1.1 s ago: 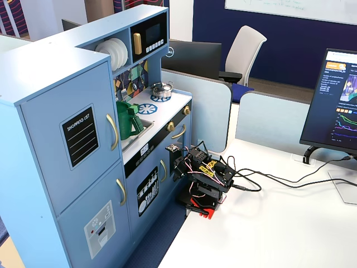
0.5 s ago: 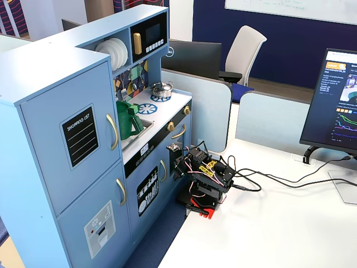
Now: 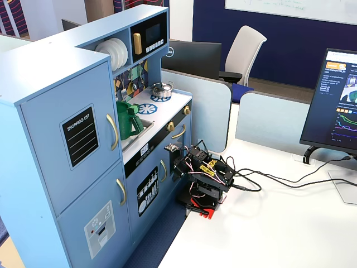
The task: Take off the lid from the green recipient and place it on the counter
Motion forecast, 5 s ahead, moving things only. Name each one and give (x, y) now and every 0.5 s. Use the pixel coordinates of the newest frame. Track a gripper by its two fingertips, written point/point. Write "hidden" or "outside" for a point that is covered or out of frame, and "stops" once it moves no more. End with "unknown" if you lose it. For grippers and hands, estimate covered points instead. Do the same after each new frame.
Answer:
green lid: (124, 108) (124, 108) (124, 108) (124, 108) (124, 108) (124, 108) (124, 108) (124, 107) (123, 102) (125, 99) (142, 89)
black robot gripper: (173, 181)/(175, 180) (164, 152)/(167, 149) (155, 124)/(160, 119) (142, 120)/(153, 108) (132, 117)/(143, 104) (126, 117)/(138, 105) (125, 114)/(135, 104) (126, 111)/(134, 104) (126, 106)/(133, 99) (128, 102)/(136, 97) (146, 91)/(155, 86)

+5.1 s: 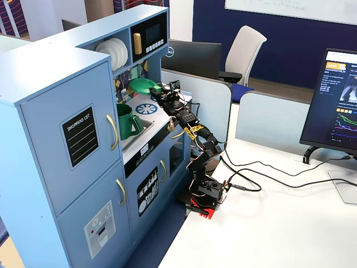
green lid: (145, 87) (148, 93) (151, 100) (153, 106) stops
black robot gripper: (150, 89)/(158, 84) (152, 95)/(161, 90) (155, 100)/(163, 97) (151, 106)/(165, 102) (147, 106)/(165, 102) (159, 123)/(168, 121) (165, 155)/(168, 154) (167, 179)/(169, 178) (169, 185)/(171, 184) stops

